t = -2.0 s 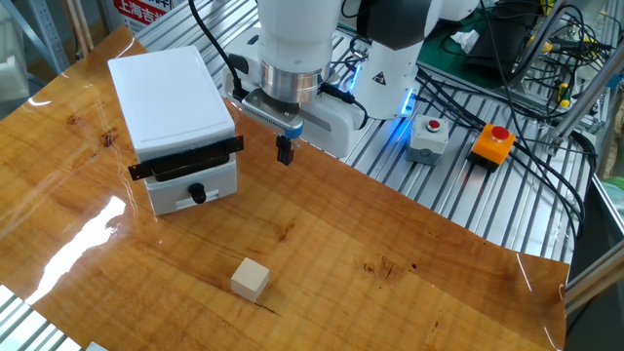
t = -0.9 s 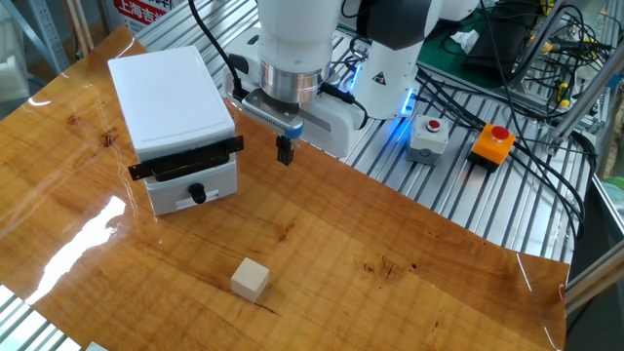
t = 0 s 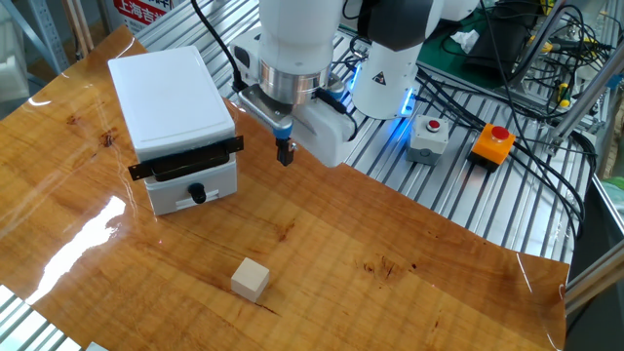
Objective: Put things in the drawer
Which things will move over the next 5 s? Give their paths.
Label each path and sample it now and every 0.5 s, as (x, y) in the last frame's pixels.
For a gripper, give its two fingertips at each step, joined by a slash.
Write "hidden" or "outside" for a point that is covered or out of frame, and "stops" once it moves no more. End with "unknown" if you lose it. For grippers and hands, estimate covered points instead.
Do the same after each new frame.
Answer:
gripper: (284, 161)/(284, 161) (277, 168)/(277, 168) (268, 171)/(268, 171) (244, 174)/(244, 174) (238, 174)/(238, 174) (239, 174)/(239, 174) (239, 175)/(239, 175) (232, 178)/(232, 178) (213, 178)/(213, 178) (200, 177)/(200, 177) (190, 174)/(190, 174)

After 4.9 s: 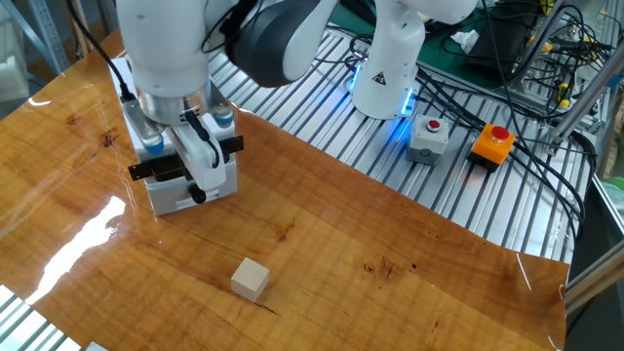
gripper: (190, 175)/(190, 175) (192, 173)/(192, 173) (191, 173)/(191, 173) (191, 173)/(191, 173) (191, 173)/(191, 173) (184, 156)/(202, 193) (192, 160)/(209, 198) (192, 165)/(210, 202) (194, 166)/(211, 204) stops

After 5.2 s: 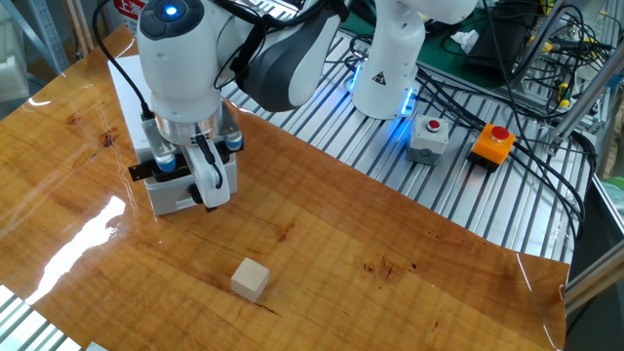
white drawer with black handle: (175, 125) (177, 128) (178, 132) (181, 140) (182, 144) (183, 147) (184, 150) stops
gripper: (195, 171)/(211, 207) (197, 172)/(213, 209) (202, 175)/(216, 213) (208, 179)/(221, 218) (210, 184)/(223, 224) (213, 190)/(225, 231) stops

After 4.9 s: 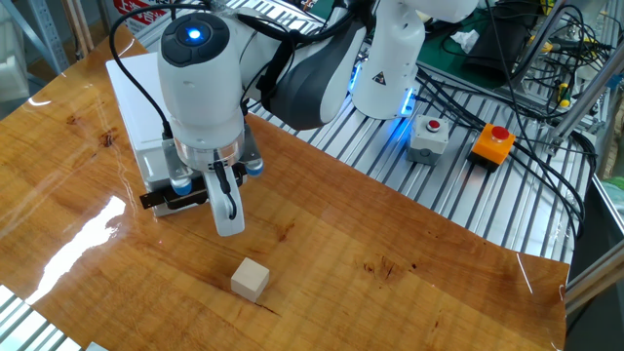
white drawer with black handle: (184, 151) (186, 158) (188, 162) stops
gripper: (215, 190)/(227, 231) (222, 197)/(233, 239) (224, 201)/(235, 244) (226, 202)/(236, 245) (226, 200)/(235, 244) (227, 196)/(236, 241) (232, 194)/(238, 240) (233, 194)/(239, 240) (244, 194)/(240, 240) (251, 194)/(243, 240) (259, 197)/(242, 240)

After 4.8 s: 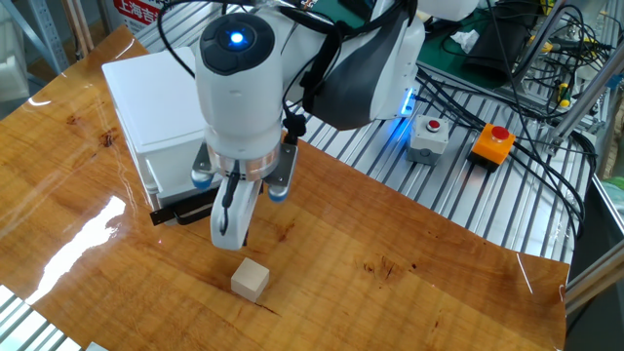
gripper: (256, 195)/(243, 240) (262, 197)/(242, 240) (265, 198)/(239, 238) (268, 200)/(241, 239) (268, 201)/(242, 240) (268, 205)/(242, 243) (269, 215)/(243, 254) (267, 224)/(241, 263) (267, 237)/(242, 276) (265, 243)/(240, 281) (264, 252)/(240, 290)

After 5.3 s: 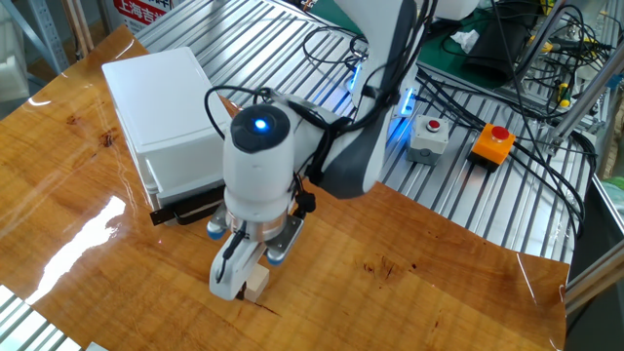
light wooden cube: (251, 280) (251, 280) (251, 280) (251, 280) (251, 280) (251, 281) (251, 281) (251, 276) (252, 267) (254, 255) (256, 244)
gripper: (264, 256)/(241, 294) (264, 258)/(242, 296) (262, 262)/(241, 299) (261, 262)/(240, 299) (261, 262)/(240, 299) (261, 262)/(240, 299) (261, 262)/(240, 299) (256, 267)/(245, 286) (256, 257)/(246, 277) (258, 251)/(250, 272) (259, 239)/(256, 261)

